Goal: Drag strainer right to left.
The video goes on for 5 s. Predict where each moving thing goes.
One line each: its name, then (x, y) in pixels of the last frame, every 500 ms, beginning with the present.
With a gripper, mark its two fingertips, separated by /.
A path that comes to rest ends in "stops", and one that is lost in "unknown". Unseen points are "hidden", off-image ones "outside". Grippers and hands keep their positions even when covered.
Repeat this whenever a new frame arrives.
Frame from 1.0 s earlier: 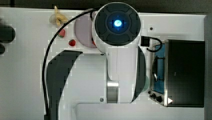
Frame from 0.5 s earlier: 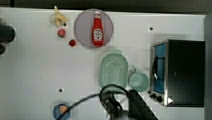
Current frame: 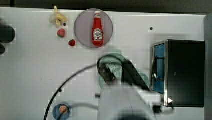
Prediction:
green oval strainer: (114, 73) (114, 73) (114, 73) (112, 73) (107, 71) (97, 72) (88, 71) (79, 71) (70, 71) (58, 70) (53, 70)
gripper: (120, 93)/(107, 72) (116, 85)/(108, 71) (111, 77)/(108, 63) (105, 75)/(104, 62) (96, 77)/(95, 63) (85, 76)/(84, 63) (77, 78)/(76, 65) (69, 75)/(70, 61) (58, 75)/(59, 61) (48, 73)/(49, 60) (43, 73)/(44, 60)

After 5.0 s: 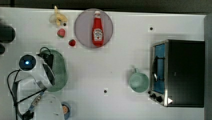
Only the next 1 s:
green oval strainer: (53, 71) (48, 69) (49, 69)
gripper: (43, 73)/(45, 60) (39, 71)/(40, 57) (41, 86)/(40, 72)

